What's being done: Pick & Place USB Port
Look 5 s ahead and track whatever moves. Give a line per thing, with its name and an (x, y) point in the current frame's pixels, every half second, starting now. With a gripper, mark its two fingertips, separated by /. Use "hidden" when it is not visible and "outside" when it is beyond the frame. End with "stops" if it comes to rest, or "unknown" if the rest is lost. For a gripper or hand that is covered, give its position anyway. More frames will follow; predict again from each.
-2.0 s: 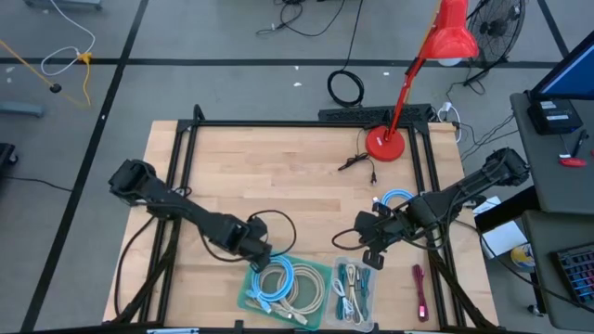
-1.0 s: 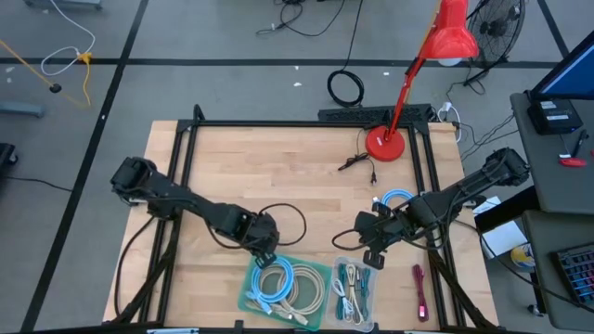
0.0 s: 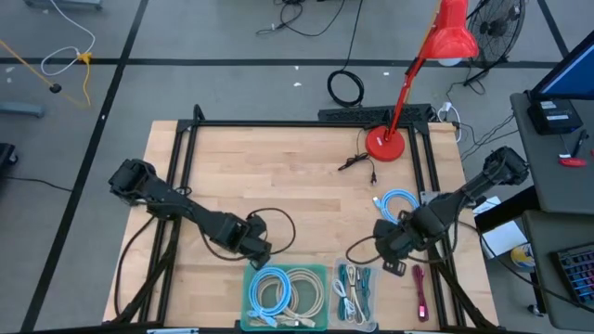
robot's left gripper: (252, 246)/(252, 246) (260, 216)/(260, 216) (260, 208)/(260, 208) (260, 208)/(260, 208) (260, 208)/(260, 208) (260, 208)/(260, 208) (260, 208)/(260, 208) (260, 210)/(260, 210) (260, 210)/(260, 210) (259, 215)/(259, 215) (258, 218)/(258, 218)
robot's right gripper: (391, 249)/(391, 249) (394, 269)/(394, 269) (383, 272)/(383, 272) (374, 271)/(374, 271) (373, 272)/(373, 272) (374, 272)/(374, 272) (419, 269)/(419, 269) (431, 278)/(431, 278) (424, 282)/(431, 279) (414, 285)/(427, 280) (416, 283)/(421, 281)

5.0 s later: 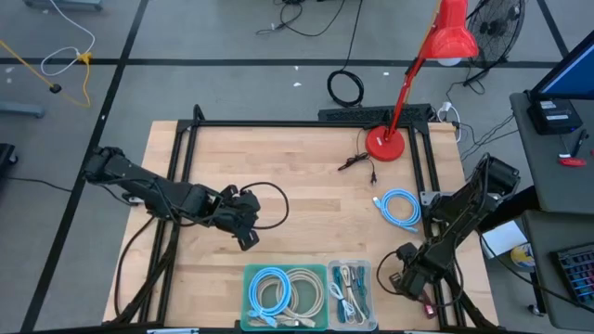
maroon USB cable: (420, 291) (395, 288) (358, 288) (351, 291) (352, 294) stops
robot's right gripper: (416, 283)/(421, 281) (394, 277)/(395, 276) (356, 276)/(357, 276) (346, 281)/(347, 280) (346, 283)/(347, 283) (348, 289)/(349, 288) (347, 290)/(351, 287) (341, 283)/(346, 279) (373, 224)/(377, 220) (402, 215)/(412, 209) (386, 233)/(395, 222)

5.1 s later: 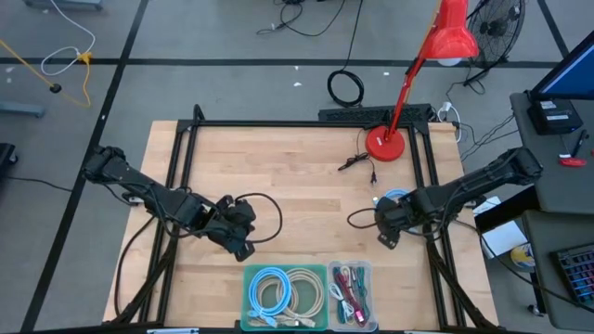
coiled light blue cable: (399, 209) (399, 208) (399, 208) (380, 205) (329, 241) (303, 272) (297, 285) (297, 289) (299, 290) (304, 291) (304, 291)
robot's left gripper: (255, 229)/(255, 229) (256, 225)/(256, 225) (258, 221)/(258, 221) (258, 217)/(258, 217) (247, 212)/(247, 212) (238, 213)/(238, 213) (246, 226)/(246, 226) (250, 242)/(250, 242) (246, 249)/(246, 249) stops
robot's right gripper: (386, 232)/(395, 220) (394, 223)/(399, 212) (399, 226)/(403, 217) (381, 226)/(382, 224) (329, 247)/(329, 245) (300, 306)/(300, 304) (301, 305)/(301, 303) (300, 316)/(300, 314) (304, 313)/(304, 310) (311, 320)/(310, 310) (290, 312)/(289, 301)

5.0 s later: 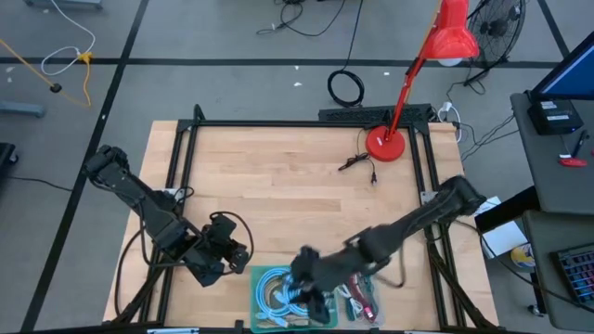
robot's left gripper: (247, 248)/(247, 248) (243, 254)/(243, 254) (244, 253)/(244, 253) (244, 252)/(244, 252) (244, 252)/(244, 252) (244, 252)/(244, 252) (246, 249)/(246, 249) (247, 251)/(247, 251) (247, 253)/(247, 253) (254, 249)/(254, 249) (261, 233)/(261, 233)
robot's right gripper: (290, 307)/(289, 297) (361, 244)/(361, 243) (388, 243)/(388, 243) (375, 256)/(375, 256) (372, 265)/(372, 265) (395, 287)/(395, 287) (389, 309)/(389, 309) (378, 321)/(378, 321) (382, 312)/(382, 312) (356, 287)/(356, 287) (319, 233)/(319, 233)

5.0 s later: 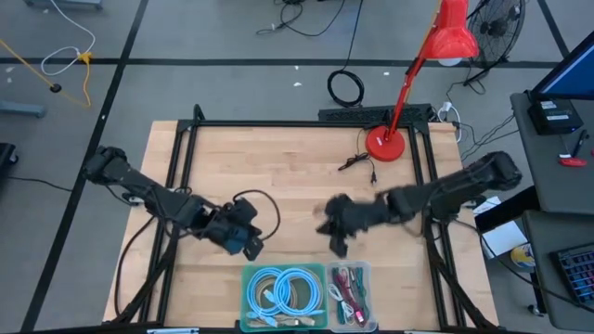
robot's left gripper: (261, 233)/(261, 233) (268, 215)/(268, 215) (282, 202)/(282, 202) (295, 174)/(295, 174) (274, 173)/(274, 173) (234, 177)/(234, 177) (238, 192)/(238, 192) (241, 193)/(241, 193) (241, 186)/(241, 186) (232, 178)/(232, 178) (230, 182)/(230, 182)
robot's right gripper: (319, 233)/(319, 233) (346, 192)/(346, 192) (369, 196)/(369, 196) stops

